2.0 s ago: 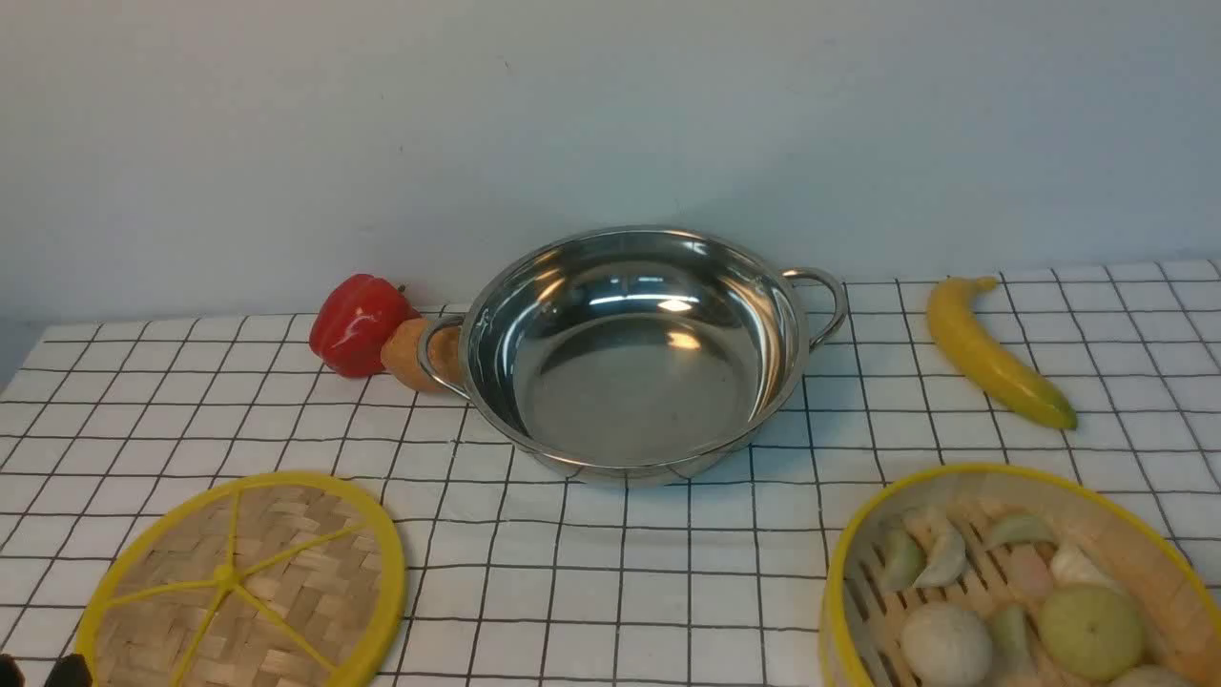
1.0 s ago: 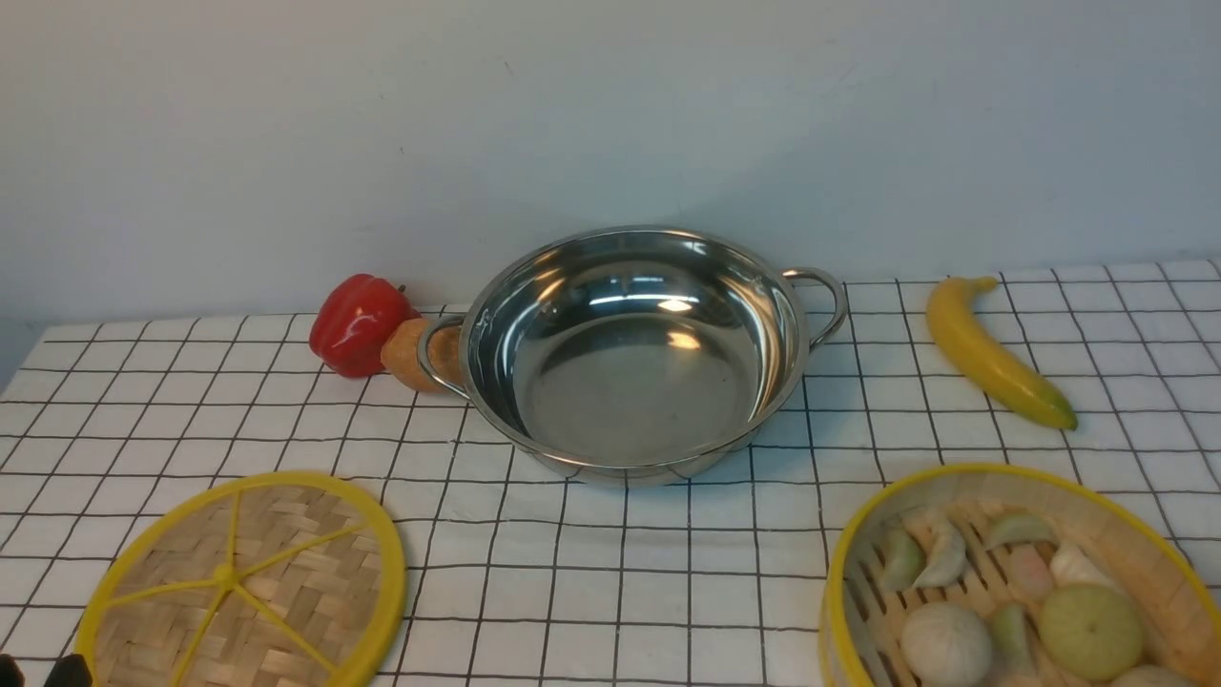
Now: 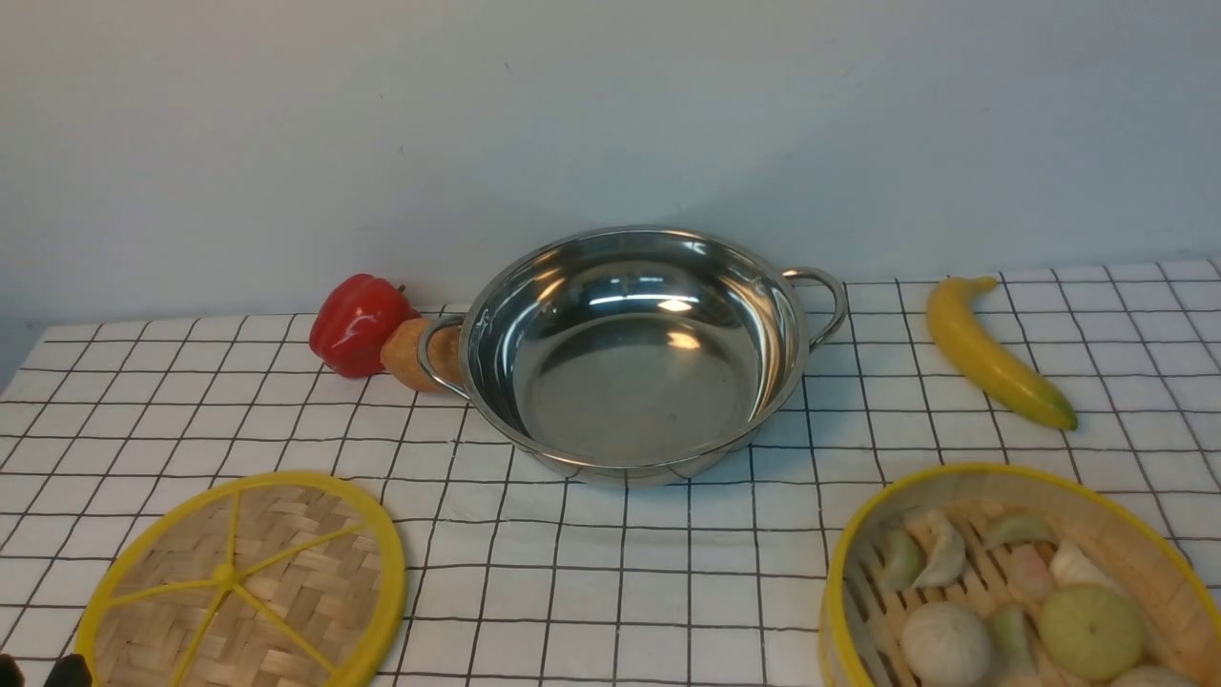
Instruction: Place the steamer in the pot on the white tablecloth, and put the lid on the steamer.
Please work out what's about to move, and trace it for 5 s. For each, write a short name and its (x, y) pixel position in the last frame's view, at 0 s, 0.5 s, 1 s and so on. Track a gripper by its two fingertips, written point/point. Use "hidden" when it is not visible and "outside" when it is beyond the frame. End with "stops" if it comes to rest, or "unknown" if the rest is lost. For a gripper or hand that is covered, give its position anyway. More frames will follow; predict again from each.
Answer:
bamboo steamer with dumplings: (1026, 611) (1026, 611) (1026, 611) (1030, 611) (1040, 613) (1036, 558) (943, 379) (764, 235) (667, 255) (655, 311) (643, 340)
robot's right gripper: outside outside (1047, 524)/(1078, 502) (873, 582)/(910, 570) (833, 682)/(869, 668) (892, 631)/(902, 625) (863, 449)/(873, 441) (692, 291)/(698, 281) (625, 374)/(628, 364) (644, 416)/(645, 406) (639, 445)/(640, 436)

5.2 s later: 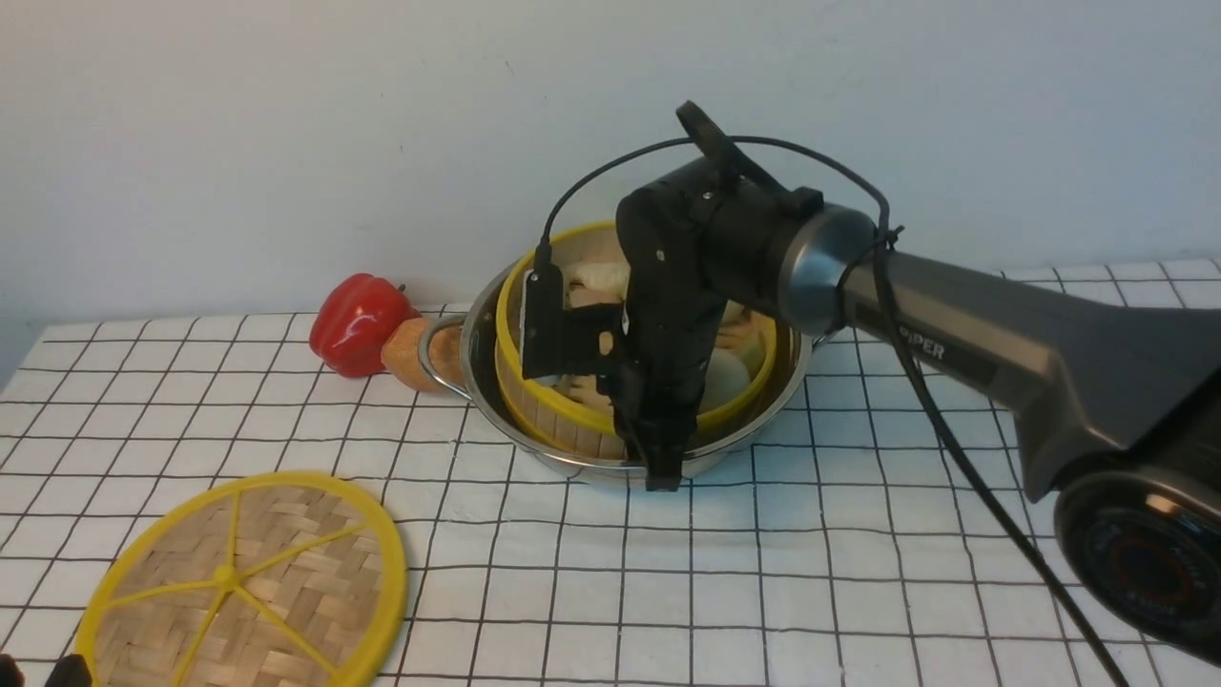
robot's left gripper: (17, 677)/(74, 679) (17, 677)/(74, 679) (17, 677)/(74, 679) (17, 677)/(74, 679) (16, 677)/(74, 679) (16, 677)/(74, 679) (16, 677)/(74, 679) (16, 677)/(74, 679) (16, 677)/(74, 679) (16, 677)/(74, 679) outside/(10, 606)
robot's right gripper: (641, 446)/(641, 436) (646, 444)/(645, 392) (670, 253)/(683, 202) outside outside outside outside outside outside outside outside

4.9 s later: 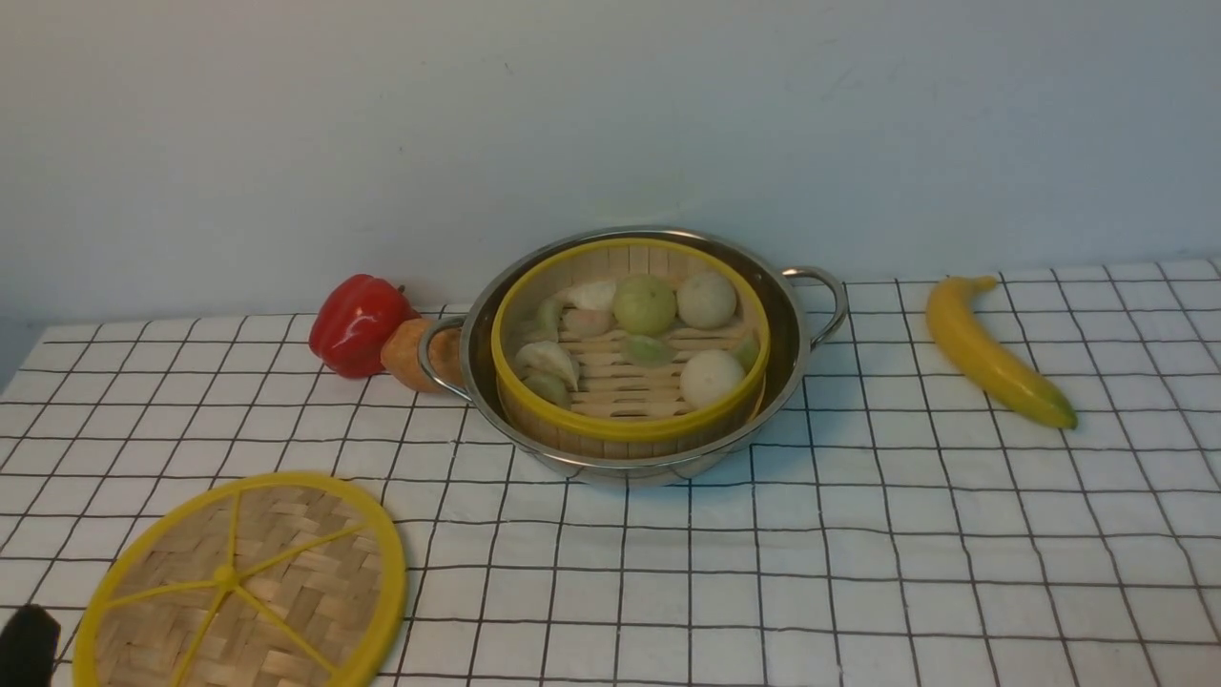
yellow-rimmed woven lid: (240, 592) (240, 592) (240, 592) (240, 592) (240, 592) (265, 566) (390, 436) (515, 306) (604, 271) (612, 302) (618, 295)
robot's left gripper: outside/(46, 635) outside (18, 618)/(66, 636) (226, 561)/(256, 575) (208, 546)/(240, 556) (213, 578)/(232, 584) (206, 472)/(223, 477) (443, 209)/(449, 224) (600, 241)/(601, 256) (601, 263)/(601, 278) (613, 253)/(612, 268)

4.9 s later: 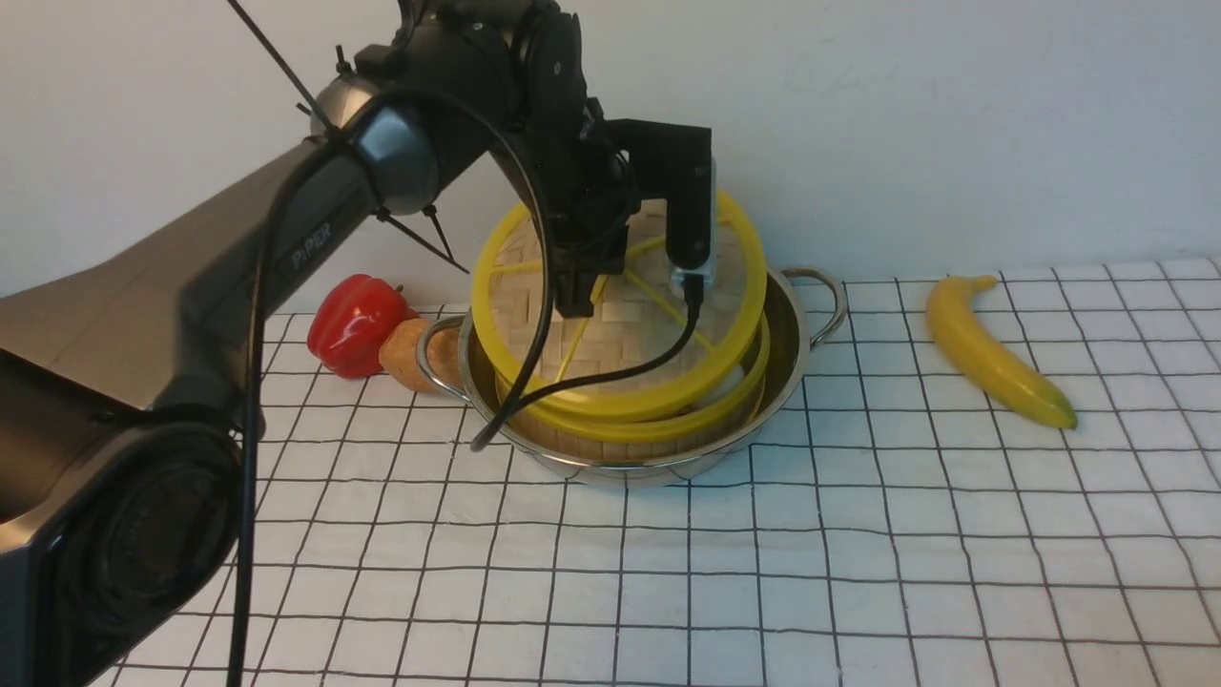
yellow-rimmed woven lid: (618, 294) (623, 309) (628, 327) (650, 308) (675, 280) (679, 268) (648, 279) (618, 290) (625, 310) (632, 330) (637, 332)
robot's left gripper: (613, 251)/(612, 266) (616, 268)/(614, 283) (627, 273)/(624, 288) (655, 267)/(651, 281) (652, 252)/(649, 266) (657, 227)/(655, 242) (596, 218)/(595, 233) (610, 239)/(609, 254) (612, 277)/(611, 291) (632, 286)/(628, 300) (647, 263)/(640, 289)

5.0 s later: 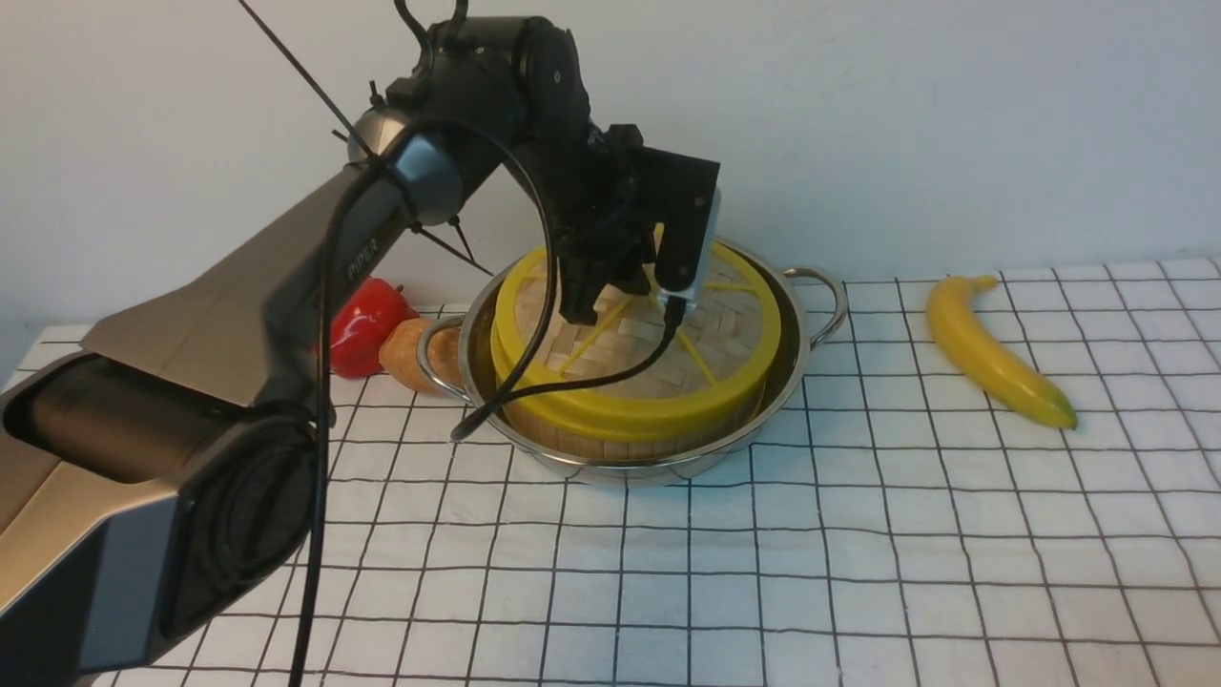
robot's left gripper: (647, 265)/(641, 290) (629, 263)/(627, 290) (628, 268)/(625, 294) (642, 266)/(638, 304) (652, 260)/(650, 286) (649, 259)/(649, 286) (642, 271)/(642, 283) (630, 279)/(630, 291) (618, 279)/(618, 291) (609, 274)/(609, 286) (608, 274)/(608, 286)

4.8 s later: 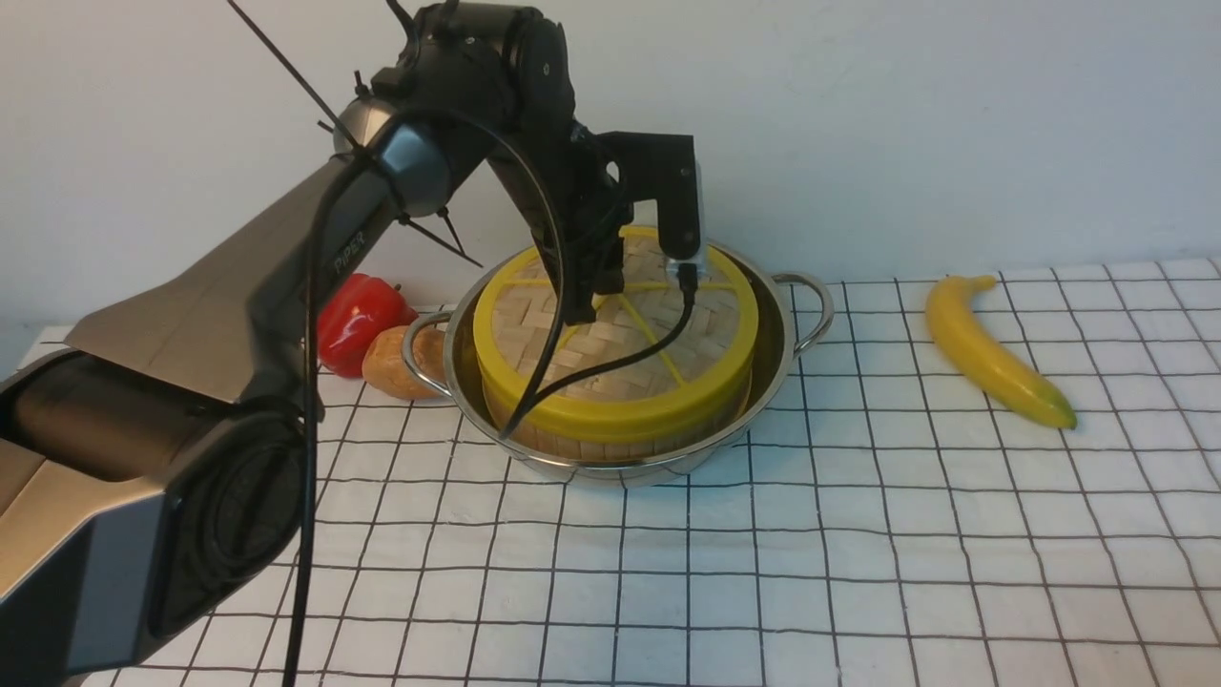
robot's left gripper: (608, 274)/(608, 286) (597, 259)/(598, 292) (533, 13)/(590, 82) outside outside outside outside outside outside stops

